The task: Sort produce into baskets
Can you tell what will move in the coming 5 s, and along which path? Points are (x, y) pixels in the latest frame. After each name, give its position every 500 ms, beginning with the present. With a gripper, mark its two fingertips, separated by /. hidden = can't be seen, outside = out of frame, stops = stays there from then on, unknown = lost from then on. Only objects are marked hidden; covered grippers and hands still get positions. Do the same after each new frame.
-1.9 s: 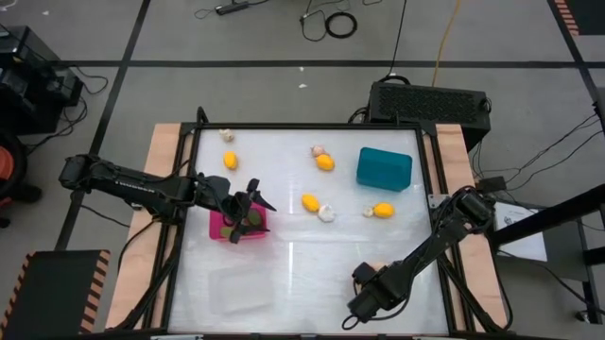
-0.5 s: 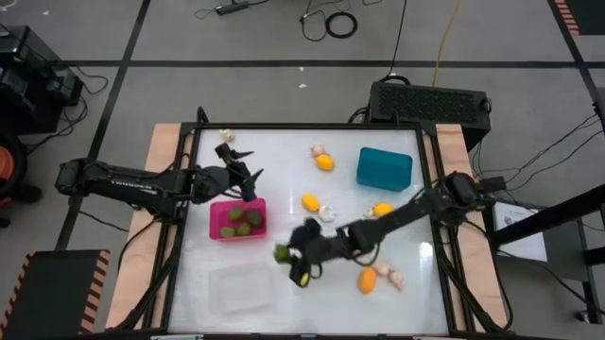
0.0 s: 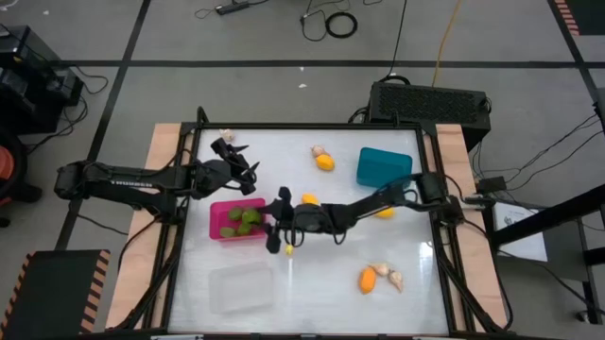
robot's left gripper: (249, 146)/(259, 161) (248, 144)/(258, 159) (246, 143)/(256, 159) (239, 151)/(246, 169) (246, 170)/(247, 190) (248, 172)/(249, 191) (250, 172)/(251, 192) (256, 174)/(257, 193) (262, 175)/(263, 194) stops
robot's right gripper: (249, 219)/(252, 209) (249, 217)/(252, 204) (257, 219)/(262, 205) (307, 212)/(316, 199) (321, 229)/(331, 216) (333, 219)/(344, 209) (359, 219)/(370, 209) (377, 222)/(383, 209) (377, 214)/(382, 200) (383, 219)/(386, 205) (385, 223)/(388, 212)

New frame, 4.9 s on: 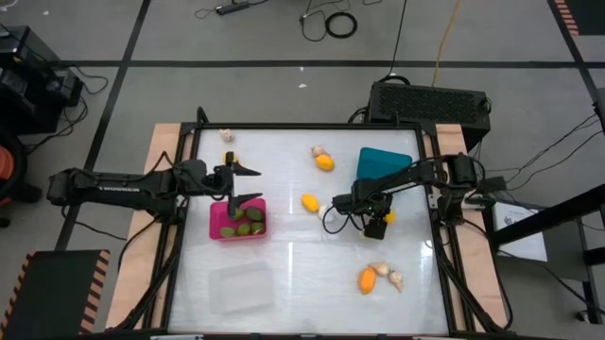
yellow lemon: (385, 214) (376, 212) (372, 180) (375, 161) (379, 164) (378, 167) hidden (378, 168) hidden hidden hidden
robot's right gripper: (385, 224)/(388, 211) (374, 218)/(377, 207) (369, 181)/(374, 170) (372, 163)/(379, 154) (374, 165)/(386, 150) (335, 175)/(349, 161) (298, 206)/(307, 189) (302, 208)/(311, 192) (305, 211)/(311, 199) (308, 189)/(313, 180) (370, 154)/(379, 147)

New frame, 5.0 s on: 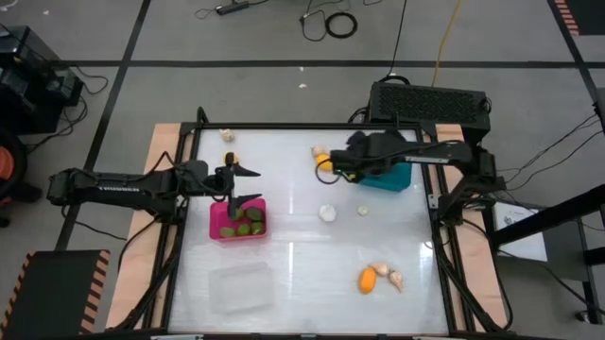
yellow lemon: (230, 160) (230, 160) (230, 160) (230, 160) (230, 160) (230, 160) (231, 161) (239, 162) (289, 161) (332, 161) (353, 163)
robot's left gripper: (261, 175)/(262, 194) (261, 175)/(262, 194) (261, 175)/(262, 194) (248, 155)/(255, 172) (227, 146)/(241, 154) (225, 154)/(239, 160) (226, 156)/(239, 162) (230, 157)/(238, 161) (296, 153)/(300, 159) (354, 161)/(356, 171) (375, 163)/(376, 172)
robot's right gripper: (370, 154)/(379, 147) (392, 163)/(402, 157) (390, 168)/(405, 160) (348, 168)/(362, 159) (305, 219)/(312, 202) (305, 224)/(311, 207) (305, 225)/(312, 208) (306, 230)/(311, 212) (333, 217)/(342, 201) (342, 202)/(354, 186) (363, 189)/(377, 177)

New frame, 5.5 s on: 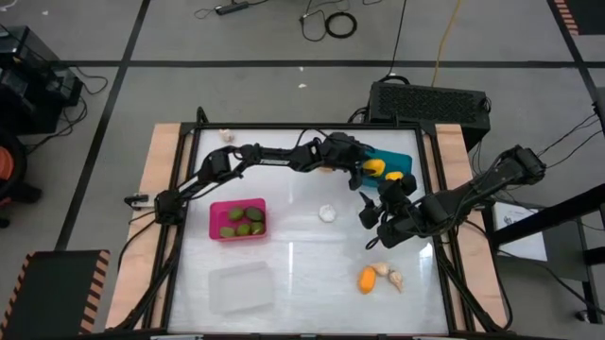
yellow lemon: (324, 161) (324, 161) (324, 161) (324, 161) (324, 161) (324, 161) (325, 160) (327, 160) (329, 161) (346, 165) (366, 169)
robot's left gripper: (373, 160)/(375, 172) (362, 159)/(362, 175) (336, 150)/(333, 165) (329, 149)/(326, 163) (326, 153)/(324, 167) (326, 153)/(323, 166) (325, 152)/(323, 163) (325, 151)/(323, 162) (325, 151)/(324, 161) (346, 163)/(343, 174) (367, 163)/(365, 175)
robot's right gripper: (360, 192)/(375, 181) (359, 193)/(373, 182) (358, 199)/(371, 187) (357, 203)/(370, 190) (355, 204)/(368, 191) (355, 204)/(367, 191) (354, 204)/(367, 191) (354, 204)/(367, 191) (356, 198)/(369, 185) stops

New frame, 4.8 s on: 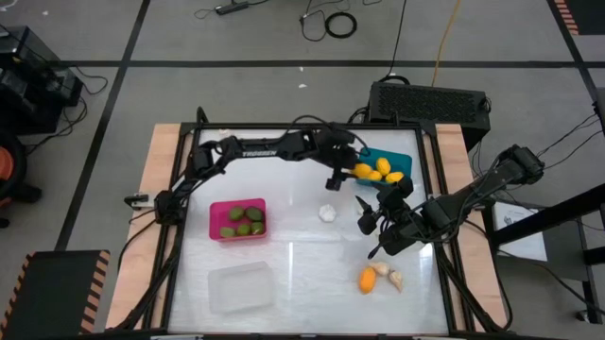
robot's left gripper: (361, 165)/(357, 176) (373, 162)/(372, 175) (371, 160)/(369, 178) (341, 156)/(338, 175) (295, 165)/(291, 183) (292, 169)/(288, 190) stops
robot's right gripper: (357, 195)/(370, 183) (356, 195)/(370, 183) (356, 195)/(370, 183) (356, 196)/(370, 183) (347, 219)/(358, 206) (346, 255)/(354, 245) (360, 256)/(376, 257) (357, 264)/(374, 267) (360, 276)/(378, 281) (368, 267)/(388, 272) (355, 276)/(374, 278)

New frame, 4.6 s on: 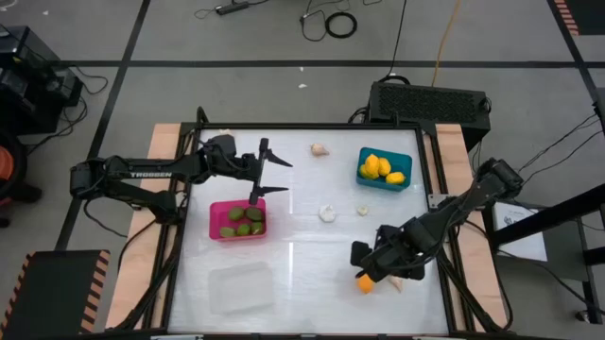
oval orange fruit: (367, 280) (367, 280) (367, 280) hidden hidden hidden hidden hidden hidden (397, 170) hidden
robot's left gripper: (293, 167)/(288, 189) (293, 167)/(289, 188) (293, 167)/(289, 188) (293, 167)/(288, 189) (293, 167)/(288, 189) (294, 169)/(289, 190) (292, 173)/(287, 194) (290, 176)/(285, 196) (291, 174)/(287, 194) (282, 159)/(284, 178) (300, 181)/(298, 199)
robot's right gripper: (366, 268)/(385, 273) (354, 277)/(372, 279) (354, 279)/(373, 279) (360, 278)/(378, 279) (359, 280)/(377, 281) (358, 277)/(370, 276) (359, 221)/(372, 217) (375, 174)/(387, 169) (390, 164)/(404, 156) (387, 170)/(402, 158) (374, 177)/(392, 167)

